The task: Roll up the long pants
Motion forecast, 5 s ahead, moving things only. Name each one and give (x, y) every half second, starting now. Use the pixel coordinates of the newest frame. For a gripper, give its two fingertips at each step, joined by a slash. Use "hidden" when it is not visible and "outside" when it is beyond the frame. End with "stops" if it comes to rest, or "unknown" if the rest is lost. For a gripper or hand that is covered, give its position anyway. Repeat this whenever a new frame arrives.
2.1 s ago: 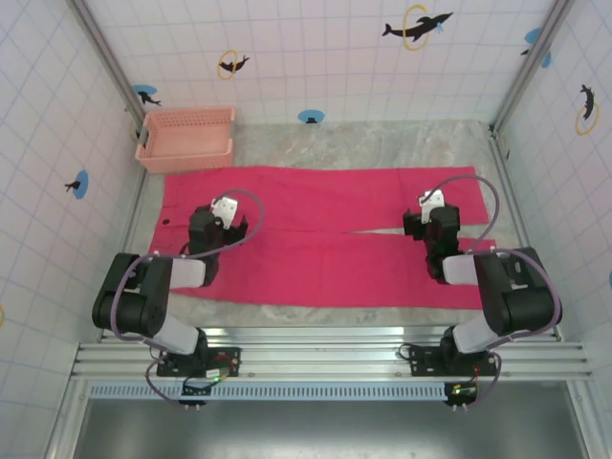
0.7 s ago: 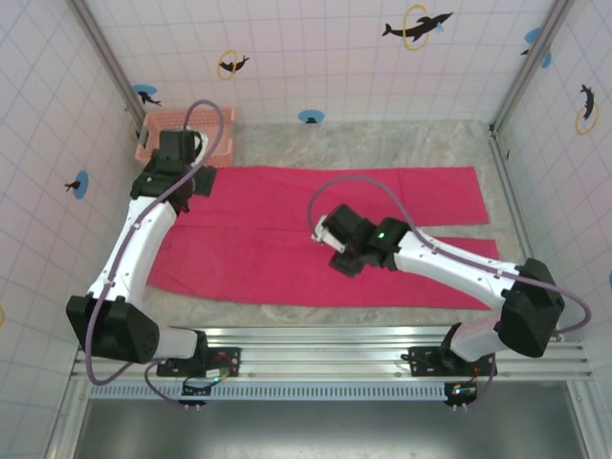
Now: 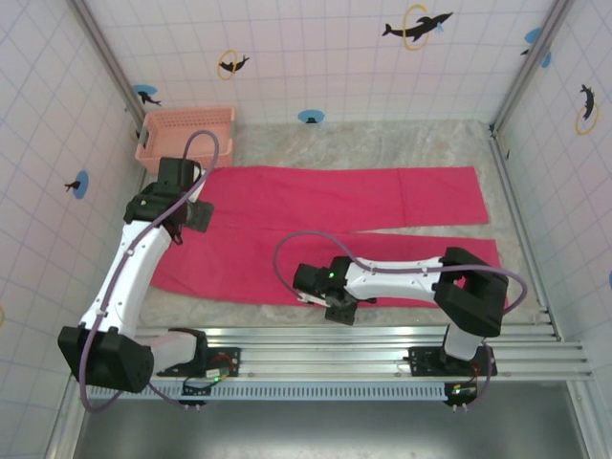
magenta long pants: (318, 237) (318, 237) (318, 232) (319, 228) (319, 225) (323, 219) (330, 212) (335, 210) stops
robot's left gripper: (163, 200)/(200, 213) (165, 210)/(200, 225) (178, 220)/(210, 238) (222, 236)/(248, 261) (236, 250)/(254, 269) (238, 243)/(238, 244) (236, 193)/(236, 193) (242, 168)/(243, 168) (230, 153)/(244, 179) (234, 155)/(248, 181) (228, 153)/(244, 178)
robot's right gripper: (344, 315)/(348, 294) (342, 300)/(342, 300) (337, 273)/(337, 272) (337, 242)/(337, 242) (339, 228)/(339, 228) (343, 225)/(344, 224) (339, 187)/(340, 186) (338, 169)/(338, 169) (342, 173)/(358, 165) (353, 200)/(373, 188) (348, 296)/(367, 282)

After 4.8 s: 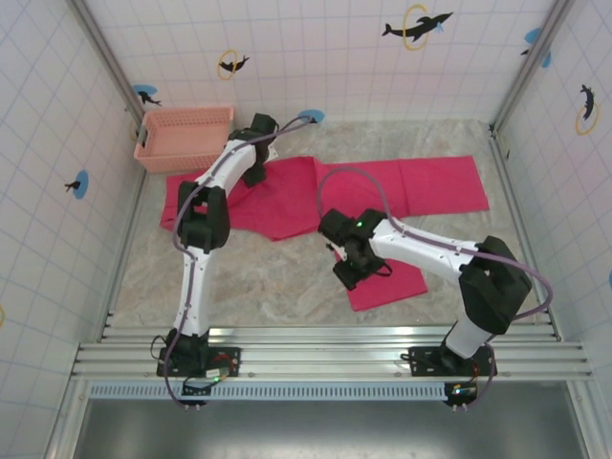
magenta long pants: (335, 208) (335, 208) (335, 206) (330, 200) (326, 195) (324, 192) stops
robot's left gripper: (233, 155)/(248, 180) (223, 155)/(241, 179) (212, 150)/(233, 171) (199, 155)/(223, 174) (189, 158)/(215, 178) (174, 175)/(199, 198) (200, 188)/(223, 215) (197, 231)/(215, 253) (195, 238)/(211, 254) (194, 237)/(194, 237) (171, 194)/(172, 194)
robot's right gripper: (348, 282)/(366, 269) (343, 307)/(357, 297) (373, 286)/(373, 286) (430, 196)/(430, 196) (455, 155)/(455, 155) (456, 158)/(471, 157) (446, 162)/(463, 163) (436, 168)/(452, 170) (437, 155)/(453, 156) (435, 154)/(450, 155) (440, 163)/(456, 164)

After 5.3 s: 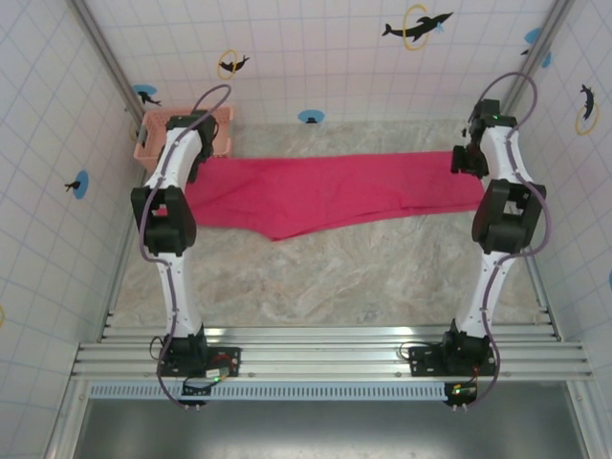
magenta long pants: (320, 192) (320, 193) (320, 193) (320, 193) (328, 196) (340, 201) (352, 207) (348, 206) (328, 206) (316, 209) (318, 211)
robot's left gripper: (160, 179)/(162, 180) (155, 175)/(183, 191) (221, 178)/(249, 191) (247, 193)/(276, 200) (257, 201)/(286, 206) (269, 209)/(298, 212) (312, 222)/(342, 222) (282, 185)/(311, 179) (184, 213)/(215, 201) (187, 215)/(218, 204) (190, 207)/(223, 203)
robot's right gripper: (454, 171)/(471, 173) (473, 194)/(493, 203) (469, 197)/(486, 208) (475, 190)/(491, 200) (478, 190)/(479, 190) (481, 173)/(482, 173) (482, 160)/(483, 161) (391, 143)/(392, 143) (305, 143)/(306, 143) (251, 184)/(259, 185) (316, 161)/(332, 165)

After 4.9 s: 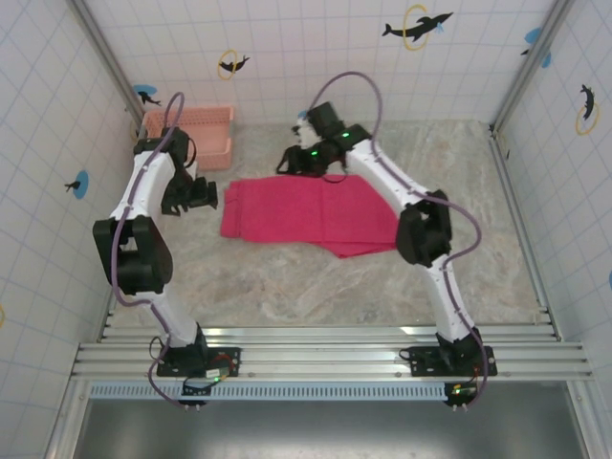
magenta long pants: (318, 211) (318, 211) (318, 211) (329, 218) (322, 228) (329, 229) (329, 229) (329, 229) (328, 228) (325, 225) (323, 221)
robot's left gripper: (182, 214)/(215, 207) (239, 218)/(270, 216) (247, 227)/(278, 225) (257, 212)/(287, 211) (292, 185)/(317, 176) (312, 174)/(333, 162) (246, 152)/(275, 149) (217, 195)/(249, 202) (217, 200)/(248, 212) (229, 206)/(257, 224) (261, 226)/(283, 243)
robot's right gripper: (277, 171)/(293, 173) (389, 193)/(407, 197) (386, 201)/(393, 201) (391, 226)/(393, 226) (360, 284)/(362, 284) (344, 286)/(364, 281) (358, 296)/(365, 276) (349, 301)/(352, 285) (342, 298)/(343, 296) (324, 270)/(324, 269) (321, 256)/(322, 255)

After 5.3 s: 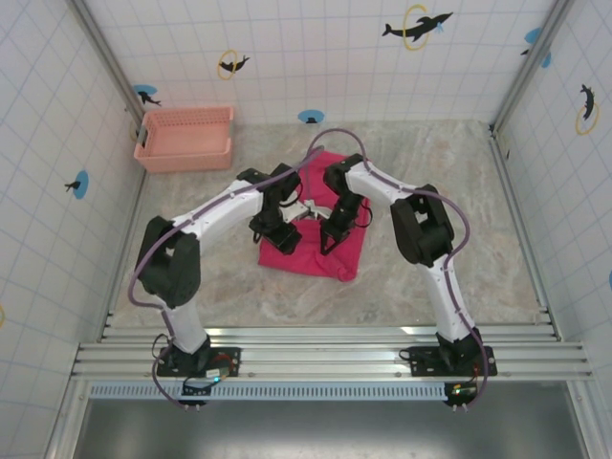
robot's left gripper: (269, 236)/(290, 253) (273, 228)/(296, 243) (272, 229)/(296, 243) (271, 228)/(295, 244) (269, 227)/(293, 243) (259, 217)/(284, 235) (238, 205)/(264, 224) (240, 202)/(266, 223) (265, 210)/(288, 230) (270, 222)/(293, 240) (271, 222)/(294, 240)
robot's right gripper: (324, 253)/(325, 253) (331, 248)/(337, 245) (349, 247)/(357, 232) (333, 287)/(335, 269) (331, 269)/(333, 253) (331, 263)/(332, 260) (320, 264)/(321, 263) (324, 246)/(326, 247) (329, 247)/(331, 248) (340, 240)/(348, 238) (339, 279)/(344, 259)

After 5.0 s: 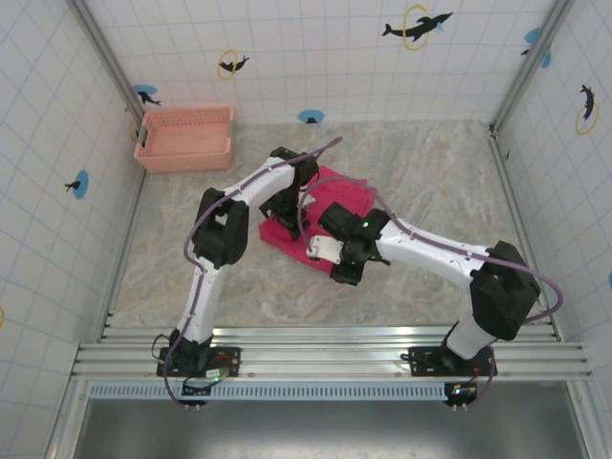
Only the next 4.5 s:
magenta long pants: (317, 220) (316, 218) (315, 216) (312, 224) (308, 240) (317, 226) (326, 217) (334, 210) stops
robot's left gripper: (271, 222)/(294, 240) (271, 223)/(293, 241) (270, 219)/(293, 237) (253, 213)/(277, 230) (224, 192)/(251, 211) (238, 195)/(263, 215) (282, 186)/(310, 201) (298, 198)/(326, 205) stops
robot's right gripper: (339, 279)/(344, 260) (333, 280)/(335, 256) (327, 254)/(327, 251) (316, 263)/(317, 260) (308, 257)/(309, 257) (323, 232)/(324, 233) (341, 224)/(343, 225) (340, 222)/(345, 225) (329, 231)/(343, 220) (323, 247)/(333, 228)

